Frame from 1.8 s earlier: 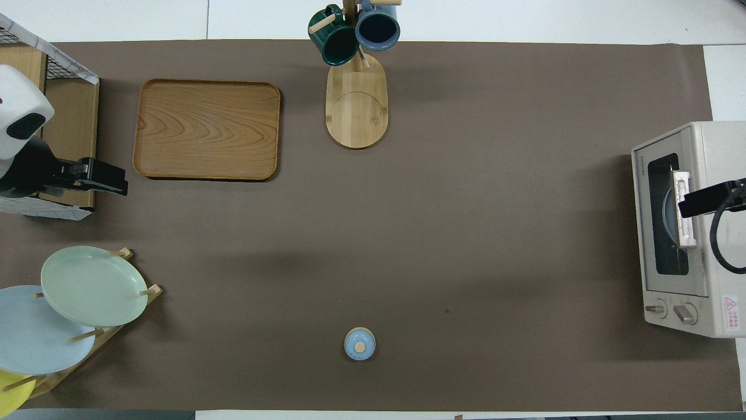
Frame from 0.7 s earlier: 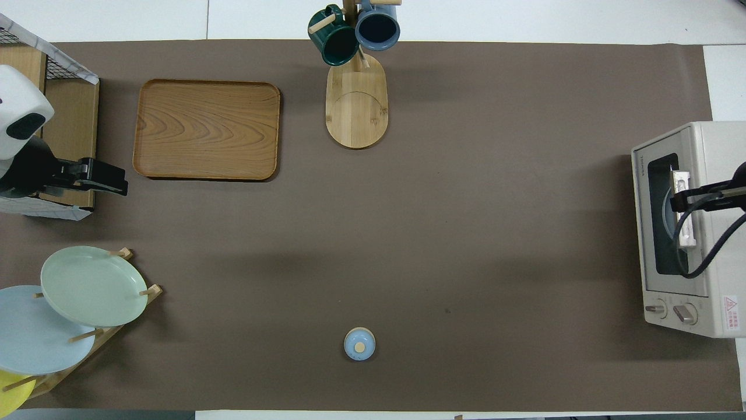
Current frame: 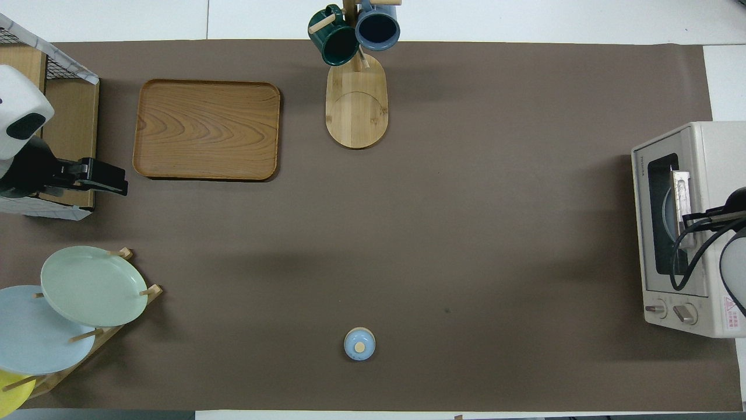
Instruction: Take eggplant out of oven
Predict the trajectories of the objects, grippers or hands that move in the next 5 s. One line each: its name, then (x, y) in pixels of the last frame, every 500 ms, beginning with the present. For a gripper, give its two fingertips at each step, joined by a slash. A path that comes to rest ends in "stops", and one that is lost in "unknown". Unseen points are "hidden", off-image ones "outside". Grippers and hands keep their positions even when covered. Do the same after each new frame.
toaster oven door: (669, 215) (661, 215) (635, 216) (607, 219) stops
light blue plate: (704, 215) (704, 215) (704, 215) (704, 215) hidden (661, 213) (660, 213) (627, 207) (578, 199) (373, 234) (369, 236)
robot's right gripper: (692, 224)/(692, 224) (680, 227)/(679, 228) (610, 224)/(610, 224) (556, 222)/(556, 222) (540, 211)/(539, 211) (621, 218)/(604, 217) (624, 224)/(608, 223) (619, 227)/(616, 228) (526, 218)/(524, 218) (382, 227)/(380, 227) (325, 239)/(324, 239)

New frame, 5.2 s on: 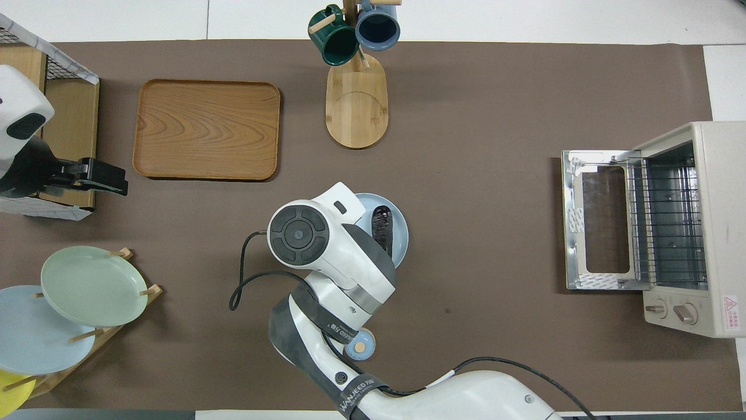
toaster oven door: (604, 219) (604, 219) (604, 219) (604, 219) (606, 218) (635, 215) (667, 215) stops
dark purple eggplant: (384, 245) (380, 246) (386, 246) (386, 246) (386, 246) (386, 246) (386, 246) (386, 246) (386, 246) (384, 246) (347, 223)
robot's left gripper: (120, 186)/(59, 187) (120, 186)/(59, 187) (120, 186)/(59, 187) (120, 186)/(59, 187) (118, 191)/(56, 192) (232, 193)/(177, 196) (372, 216)/(327, 219) (396, 225)/(354, 228) (399, 230)/(359, 233) (390, 232)/(370, 233) (369, 217)/(353, 219)
robot's right gripper: (323, 234)/(319, 234) (423, 196)/(421, 196) (537, 215)/(537, 215) (552, 225)/(551, 225) (559, 226)/(558, 226) (607, 218)/(607, 218) (699, 217)/(696, 218) (741, 195)/(692, 205) (725, 190)/(660, 203) (733, 192)/(668, 204) (745, 193)/(679, 203)

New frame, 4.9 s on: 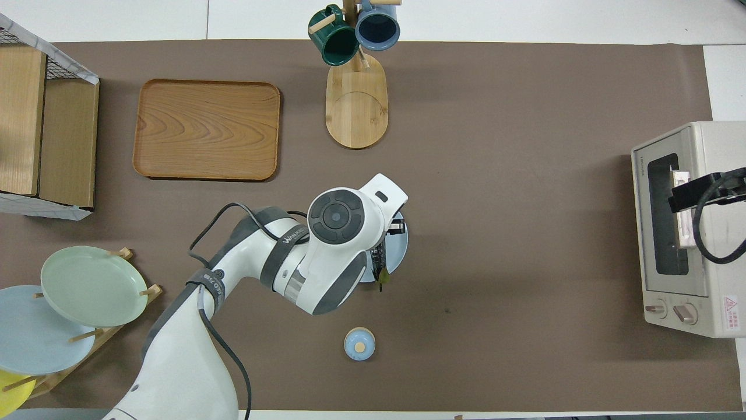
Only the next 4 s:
dark purple eggplant: (379, 240) (242, 165) (198, 134) stops
robot's left gripper: (383, 227)/(366, 229) (244, 146)/(226, 148) (200, 122)/(184, 123) (201, 114)/(184, 115) (198, 103)/(156, 104) (122, 124)/(67, 128) (69, 171)/(2, 176) (87, 204)/(24, 209) (96, 204)/(32, 207)

